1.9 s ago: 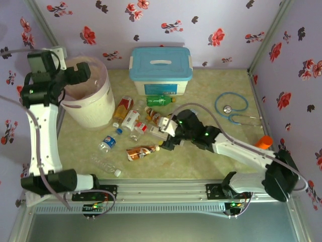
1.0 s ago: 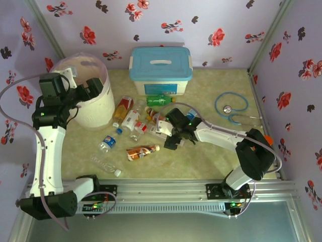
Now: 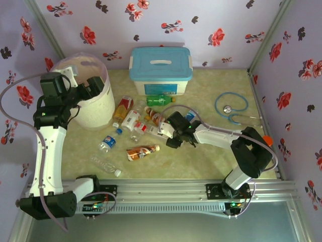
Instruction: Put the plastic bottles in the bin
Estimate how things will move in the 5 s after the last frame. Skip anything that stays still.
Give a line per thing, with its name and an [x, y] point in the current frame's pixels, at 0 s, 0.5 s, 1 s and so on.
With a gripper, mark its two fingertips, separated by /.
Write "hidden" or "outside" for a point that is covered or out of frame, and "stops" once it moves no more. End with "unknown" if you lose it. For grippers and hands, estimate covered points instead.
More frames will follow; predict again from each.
clear bottle with white label: [162, 134] [161, 121] [166, 98] [165, 92] [159, 89] [131, 76] [88, 64] [68, 74] [72, 79] [76, 85] [79, 89]
robot's left gripper: [85, 86]/[100, 80] [94, 85]/[109, 79] [142, 81]/[156, 78] [162, 85]/[172, 82] [163, 83]/[170, 82] [132, 63]/[139, 61] [68, 56]/[77, 52] [57, 63]/[68, 59] [76, 77]/[86, 75] [79, 84]/[93, 82] [77, 84]/[95, 82]
robot's right gripper: [169, 142]/[173, 133] [171, 133]/[175, 124] [172, 110]/[180, 103] [167, 105]/[176, 99] [163, 107]/[179, 96] [181, 109]/[200, 101] [189, 112]/[208, 108] [191, 113]/[211, 111] [195, 111]/[213, 114] [198, 112]/[214, 119] [193, 116]/[204, 122]

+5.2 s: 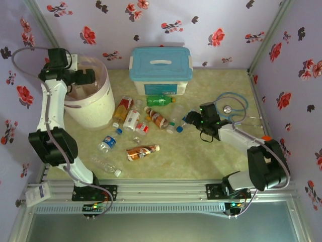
small bottle with blue cap and label: [187, 119] [187, 119] [188, 120] [189, 120] [190, 121] [194, 123] [197, 123] [191, 116] [186, 109] [179, 107] [176, 104]
robot's left gripper: [71, 79]/[91, 77] [61, 67]/[84, 66] [65, 68]/[89, 68] [69, 68]/[93, 68] [68, 68]/[92, 68] [68, 69]/[92, 69] [76, 69]/[98, 69] [119, 72]/[136, 72] [155, 92]/[170, 91] [168, 101]/[181, 99] [172, 99]/[180, 97]
robot's right gripper: [189, 118]/[200, 125] [182, 116]/[193, 123] [194, 118]/[206, 124] [191, 120]/[202, 125] [185, 118]/[196, 123] [191, 123]/[205, 128] [192, 127]/[203, 130] [193, 122]/[203, 124] [181, 117]/[188, 115] [172, 114]/[180, 110] [168, 111]/[176, 108]

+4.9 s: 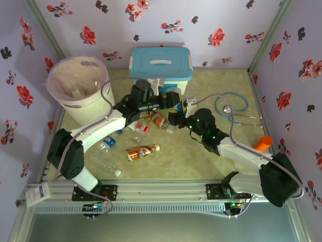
small bottle with blue cap and label: [177, 104] [176, 104] [166, 94] [116, 68] [81, 68] [79, 78] [82, 81] [86, 84] hidden hidden hidden
robot's left gripper: [171, 99]/[181, 97] [173, 99]/[179, 97] [168, 92]/[174, 91] [120, 55]/[127, 53] [60, 59]/[69, 56] [78, 75]/[86, 72] [90, 86]/[97, 84] [86, 88]/[102, 83] [63, 75]/[83, 69] [80, 83]/[99, 79] [83, 84]/[100, 80]
robot's right gripper: [169, 111]/[177, 108] [168, 112]/[176, 108] [178, 107]/[191, 104] [182, 110]/[195, 109] [184, 111]/[198, 112] [184, 113]/[199, 114] [182, 114]/[196, 116] [183, 116]/[195, 119] [177, 119]/[186, 121] [170, 122]/[179, 125] [170, 124]/[178, 127]

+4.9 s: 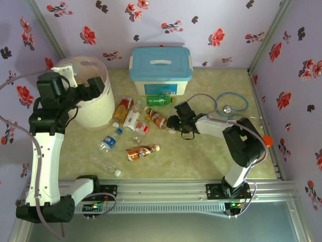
clear bottle with green label: [176, 117] [177, 116] [179, 113] [175, 104] [167, 98] [164, 97] [162, 96] [155, 90] [98, 59] [78, 77] [82, 82]
robot's left gripper: [82, 84]/[100, 80] [87, 85]/[104, 80] [112, 83]/[128, 81] [139, 85]/[154, 84] [157, 91]/[170, 88] [160, 91]/[169, 88] [161, 90]/[168, 88] [151, 82]/[158, 80] [89, 53]/[97, 49] [70, 68]/[78, 63] [81, 83]/[90, 80]
robot's right gripper: [170, 124]/[178, 127] [172, 123]/[180, 126] [176, 123]/[182, 125] [174, 115]/[180, 115] [164, 111]/[169, 109] [162, 110]/[166, 108] [160, 110]/[167, 108] [172, 106]/[185, 103] [176, 110]/[190, 108] [177, 111]/[191, 109] [177, 112]/[192, 110]

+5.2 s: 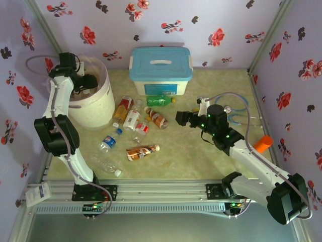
brown coffee bottle: [157, 118] [157, 118] [157, 118] [157, 118] [157, 118] [157, 118] [158, 115] [158, 112] [164, 104] [164, 97] [162, 95]
robot's left gripper: [85, 87]/[94, 84] [83, 87]/[96, 84] [76, 79]/[94, 75] [60, 74]/[82, 69] [76, 78]/[96, 75] [105, 82]/[121, 82] [108, 81]/[124, 82] [96, 77]/[115, 78] [131, 78]/[149, 79] [150, 89]/[165, 86] [158, 84]/[166, 81]
robot's right gripper: [178, 112]/[192, 110] [178, 113]/[193, 111] [179, 115]/[194, 113] [183, 114]/[198, 111] [170, 117]/[185, 113] [159, 124]/[172, 121] [156, 124]/[167, 121] [158, 122]/[167, 120] [165, 115]/[173, 112] [164, 106]/[171, 103] [160, 108]/[168, 105]

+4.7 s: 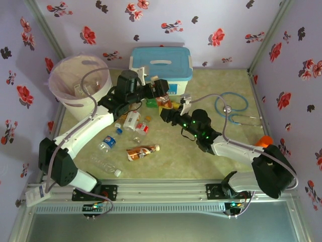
brown coffee bottle: [162, 95] [162, 95] [157, 86] [104, 60] [93, 69] [86, 77] [89, 76] [90, 75] [88, 74] stops
robot's left gripper: [154, 87]/[168, 84] [159, 84]/[165, 82] [152, 70]/[158, 69] [93, 46]/[99, 43] [62, 58]/[67, 54] [70, 66]/[75, 61] [72, 73]/[81, 63] [66, 74]/[80, 62] [53, 71]/[71, 60] [75, 89]/[92, 80] [78, 91]/[94, 82]
robot's right gripper: [161, 107]/[168, 104] [160, 107]/[168, 105] [159, 107]/[172, 103] [171, 112]/[185, 110] [171, 114]/[184, 112] [171, 114]/[184, 113] [170, 118]/[184, 115] [173, 122]/[188, 115] [166, 135]/[175, 120] [156, 153]/[156, 137] [152, 157]/[152, 142]

